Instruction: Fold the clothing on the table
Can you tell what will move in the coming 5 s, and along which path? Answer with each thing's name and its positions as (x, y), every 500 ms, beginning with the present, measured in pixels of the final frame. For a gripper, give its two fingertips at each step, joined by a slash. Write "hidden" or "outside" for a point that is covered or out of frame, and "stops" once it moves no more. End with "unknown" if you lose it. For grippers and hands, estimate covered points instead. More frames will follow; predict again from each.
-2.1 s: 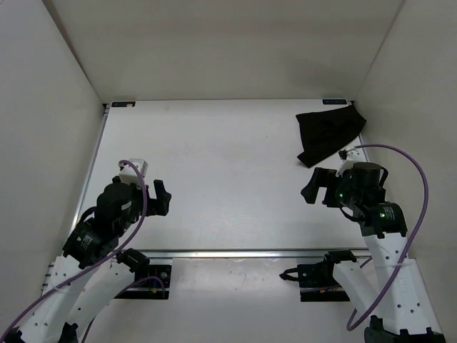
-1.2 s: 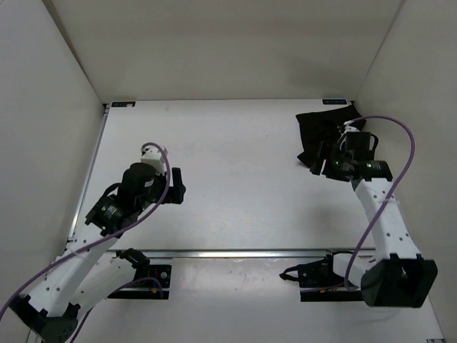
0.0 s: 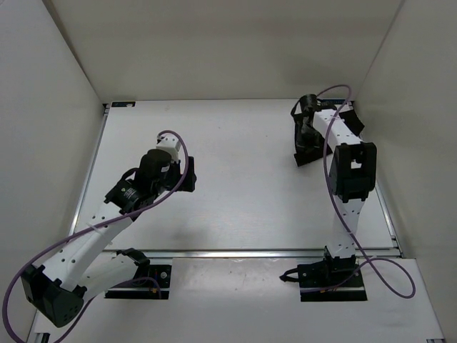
black skirt: (323, 134) (260, 180) (254, 187) (252, 189) (251, 171) (249, 161) (248, 170) (243, 172) (243, 172) (245, 172) (251, 170)
robot's left gripper: (170, 173)/(196, 176) (195, 173)/(218, 174) (206, 197)/(225, 194) (205, 206)/(221, 202) (221, 190)/(221, 190) (204, 108)/(204, 108) (224, 204)/(231, 201) (194, 187)/(211, 175) (180, 165)/(197, 159) (189, 161)/(189, 161) (197, 190)/(197, 190)
robot's right gripper: (302, 153)/(302, 153) (286, 194)/(286, 194) (287, 211)/(287, 211) (288, 214)/(288, 214) (291, 210)/(291, 210) (293, 127)/(293, 127) (294, 163)/(314, 171) (256, 187)/(274, 191) (225, 212)/(240, 217) (230, 213)/(230, 213) (273, 204)/(273, 204)

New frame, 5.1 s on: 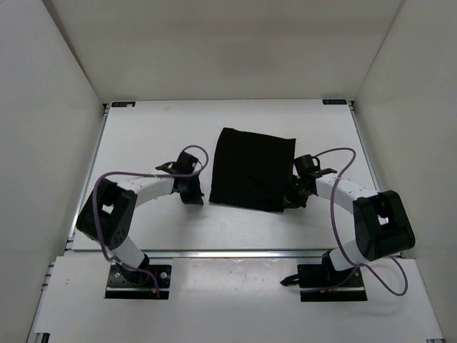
black skirt: (252, 170) (257, 178) (257, 178) (255, 175) (245, 180) (237, 199) (239, 202) (239, 196) (239, 191) stops
robot's left gripper: (203, 202)/(203, 202) (201, 205)/(207, 202) (203, 200)/(215, 196) (215, 195)/(215, 195) (202, 196)/(202, 196) (195, 229)/(195, 229) (195, 213)/(195, 213) (198, 188)/(198, 188) (193, 175)/(203, 169) (191, 188)/(203, 180) (188, 194)/(199, 189)
robot's right gripper: (282, 206)/(282, 206) (285, 215)/(287, 216) (281, 222)/(290, 226) (280, 220)/(280, 220) (273, 205)/(273, 205) (279, 232)/(279, 232) (283, 222)/(283, 222) (283, 202)/(283, 202) (276, 172)/(289, 179) (281, 181)/(296, 188) (275, 191)/(284, 194)

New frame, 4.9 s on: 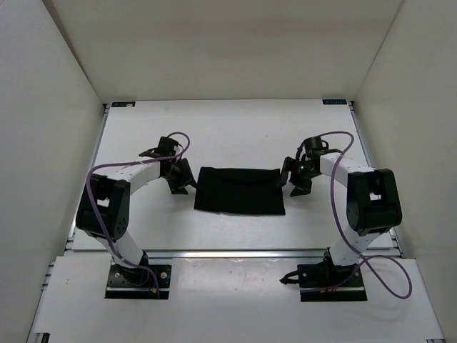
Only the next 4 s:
black skirt: (239, 191) (245, 187) (245, 184) (232, 186) (230, 185) stops
robot's left gripper: (187, 192)/(198, 186) (196, 190)/(197, 190) (211, 191)/(211, 191) (212, 189)/(212, 189) (209, 190)/(210, 189) (195, 185)/(204, 177) (184, 187)/(193, 177) (180, 191)/(196, 177) (194, 194)/(209, 184)
robot's right gripper: (276, 189)/(288, 194) (278, 192)/(278, 192) (271, 168)/(271, 168) (228, 175)/(228, 175) (215, 183)/(216, 183) (204, 179)/(216, 179) (218, 202)/(221, 202) (212, 192)/(232, 193) (251, 195)/(270, 201)

